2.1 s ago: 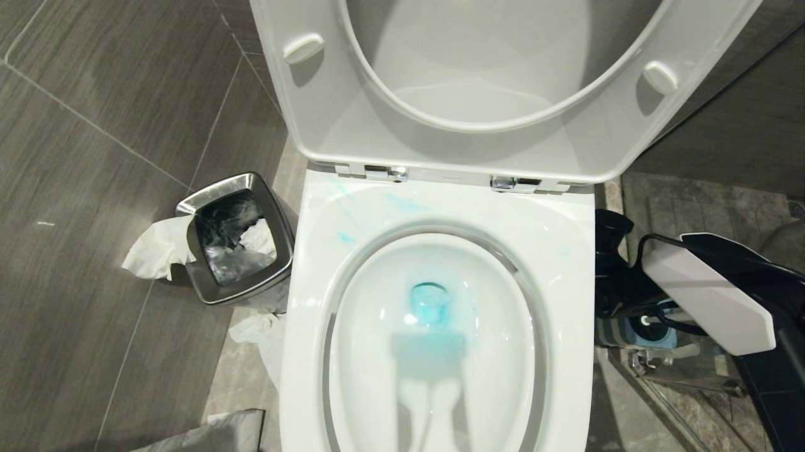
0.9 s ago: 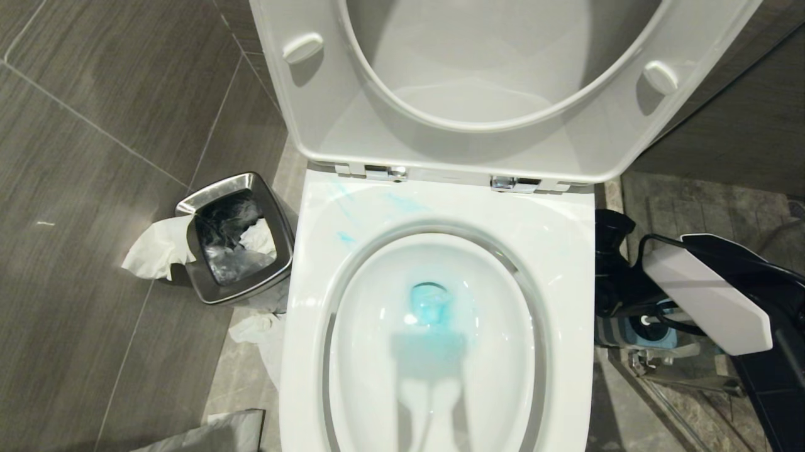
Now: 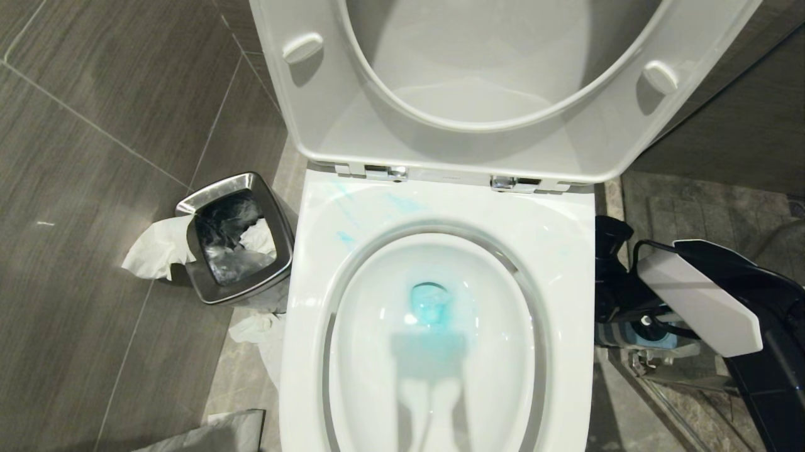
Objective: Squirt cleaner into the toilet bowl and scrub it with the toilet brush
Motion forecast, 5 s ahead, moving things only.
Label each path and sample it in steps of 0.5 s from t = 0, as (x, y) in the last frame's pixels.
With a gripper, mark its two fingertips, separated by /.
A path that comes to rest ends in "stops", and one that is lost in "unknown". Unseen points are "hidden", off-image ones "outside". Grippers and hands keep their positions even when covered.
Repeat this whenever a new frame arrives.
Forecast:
robot's right gripper: (540, 212)/(559, 210) (534, 215)/(564, 211) (530, 219)/(569, 213) (532, 239)/(575, 231) (544, 249)/(593, 238) (579, 250)/(611, 243) (641, 235)/(642, 235) (693, 259)/(694, 259) (731, 273)/(733, 272) (769, 289)/(770, 288) (782, 320)/(784, 320)

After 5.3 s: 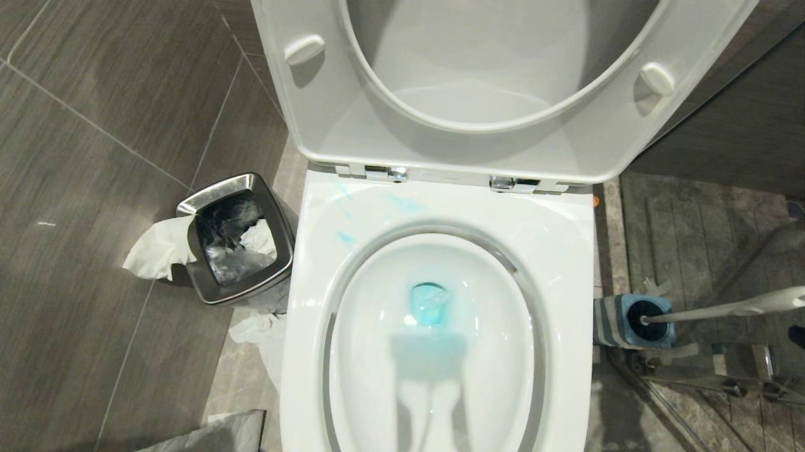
robot's right gripper: (799, 336)/(801, 336) outside outside (797, 413)/outside (759, 395)/outside (726, 349)/outside (706, 328)/(787, 331) (690, 309)/(768, 312) (687, 295)/(764, 297) (683, 300)/(759, 302) (678, 290)/(753, 293)

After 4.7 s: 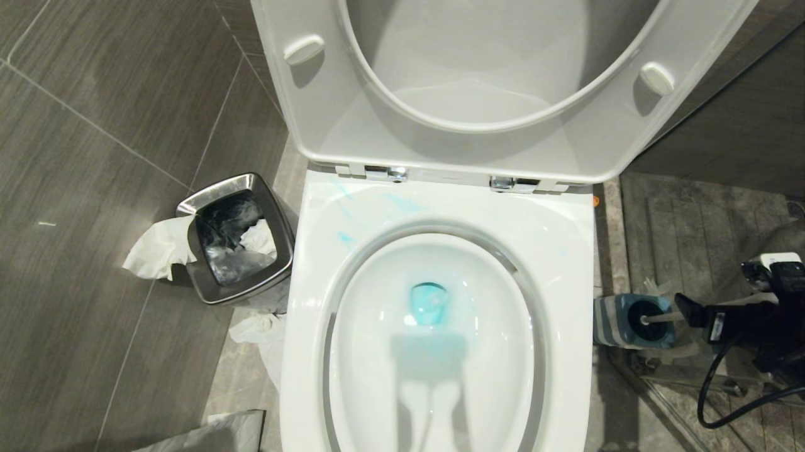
toilet brush with white handle and dark bristles: (709, 311) (707, 306) (705, 295) (705, 292) (711, 299) (720, 302) (724, 300) (731, 295) (745, 274) (752, 263) (756, 254)
cleaner bottle with orange cap: (589, 202) (589, 202) (589, 202) (589, 202) (589, 202) (589, 202) (589, 202) (589, 202) (589, 202) (583, 207) (574, 214)
robot's right gripper: (679, 299)/(755, 301) (678, 288)/(753, 291) (700, 283)/(737, 284) (713, 285)/(724, 285) (724, 290)/(736, 290) (751, 286)/(764, 287) (780, 275)/(794, 276) outside outside outside outside

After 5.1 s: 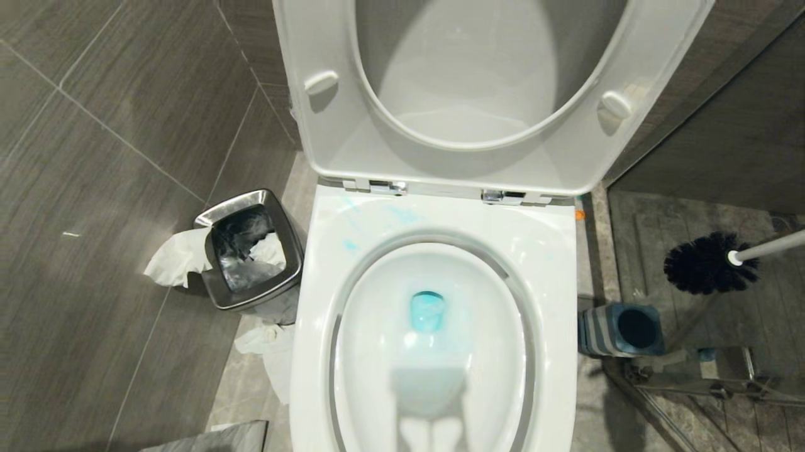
toilet brush with white handle and dark bristles: (757, 251) (757, 249) (758, 248) (760, 255) (751, 253) (689, 203) (569, 172) (480, 226) (452, 281) (445, 298) (442, 307)
cleaner bottle with orange cap: (572, 216) (556, 236) (541, 255) (532, 271) (528, 277) (528, 277) (528, 277) (528, 277) hidden hidden (528, 277)
robot's right gripper: outside outside outside outside outside (740, 126)/(754, 127) (559, 134)/(572, 134) (474, 202)/(485, 202) (443, 251)/(452, 251) (442, 270)/(450, 270) (437, 290)/(445, 290)

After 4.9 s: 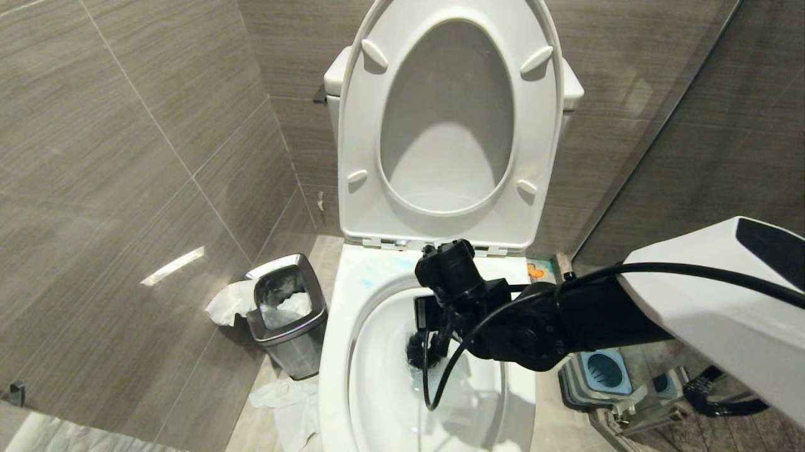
toilet brush with white handle and dark bristles: (440, 310) (445, 298) (450, 285) (438, 302) (438, 310) (448, 289) (458, 276) (468, 262) (447, 259) (417, 300) (449, 332)
robot's right gripper: (435, 297)/(443, 296) (458, 258)/(467, 258) (453, 265)/(462, 264) (435, 293)/(444, 293) (434, 302)/(441, 301) (452, 276)/(461, 276) (478, 256)/(488, 256) (472, 251)/(481, 251) (450, 247)/(459, 247) (414, 283)/(423, 282) (437, 319)/(447, 317)

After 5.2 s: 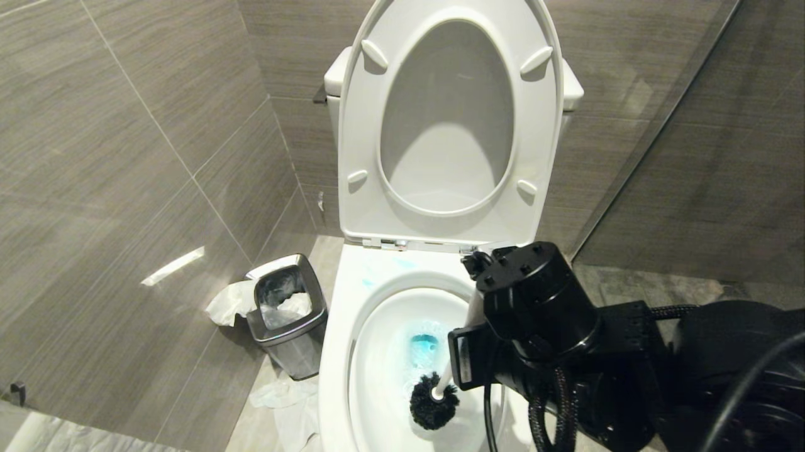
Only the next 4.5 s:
toilet brush with white handle and dark bristles: (464, 344) (509, 318) (498, 291) (468, 280) (434, 279) (409, 294) (414, 335) (466, 363) (523, 344) (511, 298)
robot's right gripper: (462, 329)/(472, 326) (512, 304)/(523, 304) (507, 283)/(517, 283) (471, 261)/(479, 261) (439, 260)/(448, 260) (403, 276)/(411, 275) (398, 326)/(408, 324) (459, 368)/(470, 364) (524, 337)/(534, 336) (515, 291)/(525, 291)

